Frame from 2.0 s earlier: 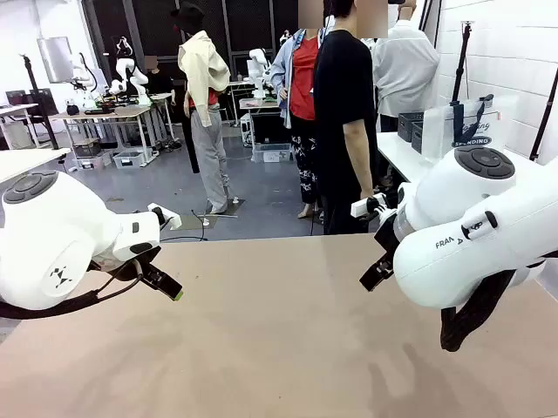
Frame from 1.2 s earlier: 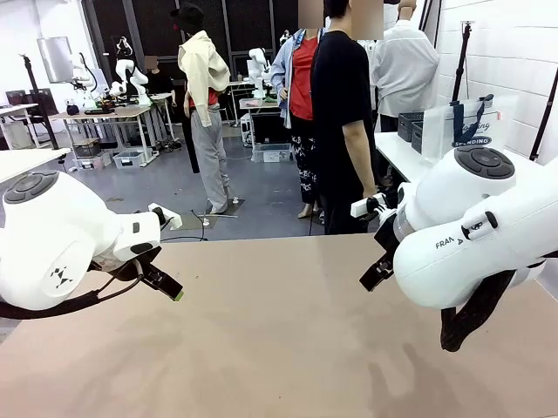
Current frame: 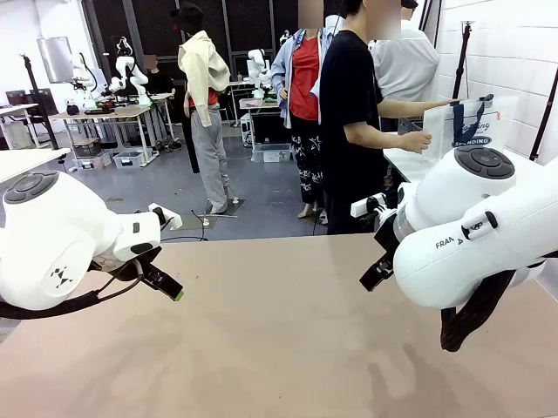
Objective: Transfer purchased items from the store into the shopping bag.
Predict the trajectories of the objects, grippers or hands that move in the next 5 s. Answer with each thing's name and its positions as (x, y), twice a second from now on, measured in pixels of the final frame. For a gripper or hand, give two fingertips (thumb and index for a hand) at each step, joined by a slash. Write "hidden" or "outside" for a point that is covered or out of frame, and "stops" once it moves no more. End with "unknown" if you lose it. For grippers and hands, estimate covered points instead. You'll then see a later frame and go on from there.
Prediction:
translucent shopping bag with blue handles: (467, 132) (466, 132) (453, 133) (423, 135) (384, 145) (338, 164) (291, 207) (264, 246) (258, 256) (255, 257) (253, 257)
hand on the left: (425, 132)/(432, 137) (425, 130)/(430, 135) (407, 126)/(411, 131) (370, 122)/(375, 129) (332, 124)/(336, 134) (301, 130)/(304, 141) (273, 153)/(272, 163) (248, 177)/(246, 188) (241, 185)/(237, 197) stops
hand on the right: (452, 102)/(462, 103) (487, 117)/(496, 126) (496, 124)/(500, 134) (474, 131)/(480, 137) (436, 148)/(435, 155) (384, 186)/(379, 203) (326, 212)/(327, 240) (295, 227)/(298, 258) (307, 228)/(310, 254) (336, 220)/(340, 238) (365, 212)/(369, 222)

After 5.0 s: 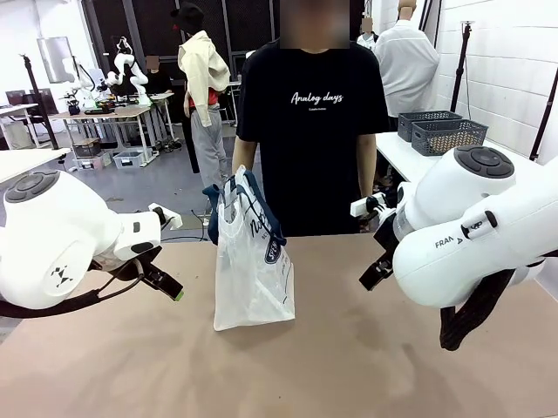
dark gray plastic basket: (448, 137) (448, 137) (448, 137) (448, 137) (448, 137) (448, 137) (448, 137) (448, 137) (446, 137) (440, 136) (434, 140)
brown spiral notebook: (450, 141) (450, 141) (450, 141) (450, 141) (450, 141) (450, 141) (450, 141) (450, 141) (448, 141) (441, 140) (434, 144)
hand on the left: (244, 185)/(238, 197) (245, 187)/(238, 198) (245, 188)/(239, 199) (253, 191)/(247, 202) (334, 212)/(330, 223) (374, 216)/(367, 223) (391, 218)/(382, 226) (400, 218)/(390, 227) (401, 206)/(394, 215) (409, 152)/(414, 167) (411, 122)/(425, 141)
hand on the right: (365, 212)/(369, 222) (361, 212)/(365, 222) (356, 212)/(361, 222) outside outside (406, 127)/(407, 137) (421, 125)/(419, 135) (422, 125)/(421, 137) (419, 123)/(419, 135) (413, 121)/(416, 132) (406, 122)/(409, 132)
robot's left gripper: (179, 297)/(152, 280) (187, 268)/(157, 256) (191, 219)/(157, 213) (195, 212)/(161, 208) (197, 174)/(161, 184) (205, 173)/(171, 190) (211, 171)/(175, 188) (216, 169)/(179, 193) (218, 180)/(181, 202) (218, 186)/(181, 207) (220, 189)/(184, 211)
robot's right gripper: (394, 266)/(365, 287) (379, 239)/(347, 255) (363, 192)/(328, 200) (361, 195)/(327, 203) (335, 172)/(299, 172) (306, 159)/(270, 155) (297, 161)/(260, 156) (290, 175)/(251, 170) (289, 181)/(251, 176) (281, 184)/(242, 180) (277, 181)/(238, 177)

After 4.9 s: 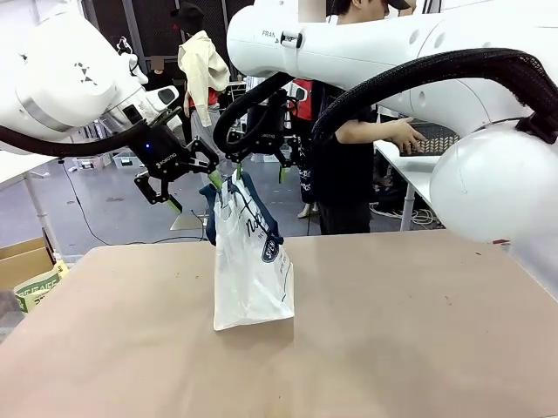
dark gray plastic basket: (435, 138) (429, 149) (422, 164) (410, 186) (411, 213) (416, 235) (422, 249) (427, 262) (437, 273) stops
brown spiral notebook: (436, 142) (429, 153) (421, 169) (407, 191) (405, 220) (407, 241) (410, 255) (412, 267) (419, 277) stops
black stapler: hidden hidden hidden hidden hidden (431, 238) (435, 248) (440, 260) (449, 270) stops
hand on the left: (413, 118)/(426, 139) (403, 133)/(419, 147) (391, 142)/(406, 157) (372, 154)/(380, 170) (368, 173)/(369, 190) (370, 187)/(368, 207) (369, 202)/(366, 225) (366, 218)/(364, 244) (372, 225)/(370, 252) (371, 223)/(366, 246) (369, 220)/(366, 243)
hand on the right: (408, 120)/(412, 131) (398, 129)/(401, 139) (394, 137)/(394, 149) (383, 152)/(387, 164) (386, 171)/(392, 185) (391, 185)/(397, 200) (390, 196)/(396, 211) (387, 207)/(394, 220) (393, 213)/(399, 228) (389, 198)/(394, 212) (405, 234)/(418, 239)
robot's left gripper: (220, 189)/(183, 211) (222, 189)/(186, 211) (225, 190)/(190, 212) (230, 197)/(196, 219) (231, 200)/(198, 221) (228, 209)/(209, 221) (219, 220)/(217, 222) (195, 230)/(195, 230) (184, 240)/(183, 241) (177, 240)/(176, 240) (186, 239)/(185, 239)
robot's right gripper: (279, 182)/(240, 178) (274, 181)/(235, 177) (277, 188)/(238, 184) (279, 196)/(241, 192) (280, 198)/(242, 194) (268, 204)/(249, 202) (266, 207)/(265, 207) (304, 216)/(304, 216) (323, 211)/(322, 211) (333, 211)/(333, 211) (334, 215)/(334, 215)

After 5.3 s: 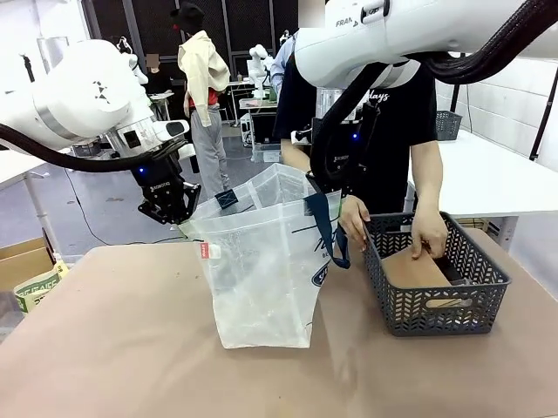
brown spiral notebook: (418, 273) (413, 247) (394, 189) (344, 170) (328, 167) (302, 145) (280, 123) (277, 121) (264, 137) (260, 156) (260, 184)
yellow tape measure: hidden hidden (432, 284) (432, 284) (432, 283) (428, 276) (430, 269) (430, 268) (433, 272) stops
flat black pouch: hidden hidden (410, 266) (410, 266) (410, 267) (417, 255) (437, 219) (435, 156) hidden hidden (275, 152)
hand on the left: (369, 219)/(366, 241) (394, 202)/(386, 212) (385, 169)/(379, 183) (321, 150)/(323, 164) (314, 152)/(316, 166) (295, 133)/(297, 151) (275, 106)/(278, 129) (277, 104)/(274, 125) (262, 111)/(254, 131) (254, 120)/(247, 141) (253, 136)/(250, 156)
hand on the right: (415, 256)/(432, 255) (418, 215)/(432, 222) (400, 168)/(415, 180) (396, 266)/(423, 283) (426, 267)/(416, 285) (403, 258)/(422, 266) (432, 220)/(443, 221) (423, 154)/(434, 157) (325, 109)/(336, 117) (279, 115)/(286, 129) (266, 144)/(272, 162)

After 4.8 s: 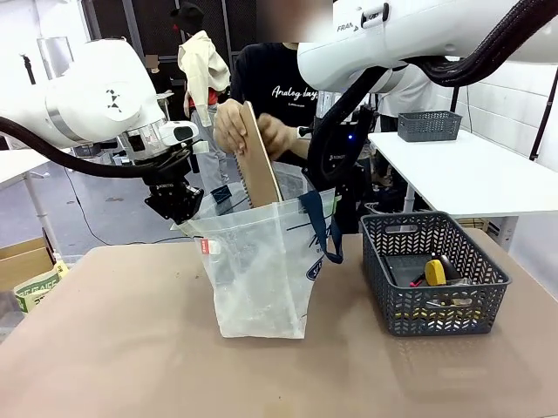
brown spiral notebook: (259, 166) (261, 212) (269, 274) stops
yellow tape measure: (434, 273) (434, 273) (434, 273) (434, 273) (435, 274) (428, 267) (430, 213) (416, 180) (399, 153) hidden hidden
black stapler: (448, 271) (448, 271) (448, 271) (448, 271) (448, 271) (441, 270) (443, 220) (420, 187) (392, 158) hidden hidden
yellow utility knife: (440, 313) (440, 313) (440, 313) (440, 313) (440, 313) (438, 307) (455, 278) (394, 219) (313, 152) (257, 115) (262, 178)
hand on the left: (250, 125)/(245, 146) (256, 154)/(256, 170) (261, 148)/(256, 167) (348, 195)/(342, 210) (421, 261)/(410, 272) (426, 285)/(418, 300) (444, 266)/(437, 287) (386, 211)/(379, 230) (310, 147)/(303, 163) (260, 110)/(252, 126) (267, 167)/(254, 179)
hand on the right: (261, 125)/(265, 143) (273, 172)/(283, 192) (266, 133)/(269, 149) (360, 213)/(379, 225) (425, 266)/(458, 279) (418, 263)/(473, 275) (422, 213)/(470, 229) (412, 179)/(438, 199) (398, 149)/(398, 175) (349, 132)/(342, 152) (351, 136)/(345, 155)

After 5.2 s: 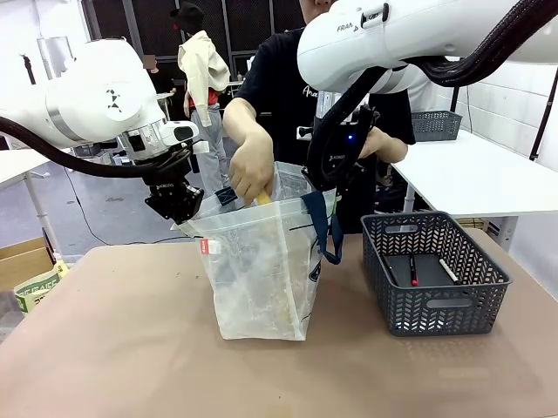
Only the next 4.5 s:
yellow utility knife: (264, 204) (269, 242) (273, 280) (277, 319) stops
red and black pen: (413, 270) (413, 270) (413, 270) (413, 270) (415, 270) (416, 271) (430, 273) hidden hidden (404, 248)
white marker: (449, 271) (449, 271) (449, 271) (449, 271) (449, 271) (449, 271) hidden hidden hidden (379, 204)
black pen: (390, 271) (390, 271) (390, 271) (390, 271) (390, 271) (390, 271) (405, 276) hidden hidden hidden
hand on the left: (270, 190)/(255, 199) (267, 181)/(255, 192) (264, 172)/(255, 185) (261, 163)/(255, 178) (330, 206)/(324, 220) (400, 248)/(393, 262) (410, 269)/(403, 280) (429, 279)/(420, 289) (430, 254)/(423, 271) (381, 199)/(377, 215)
hand on the right: (351, 138)/(346, 156) (317, 141)/(317, 158) (283, 145)/(287, 160) (249, 148)/(258, 162) (330, 206)/(351, 222) (412, 265)/(445, 281) (415, 266)/(447, 279) (413, 262)/(431, 275) (413, 252)/(426, 264) (410, 248)/(421, 255)

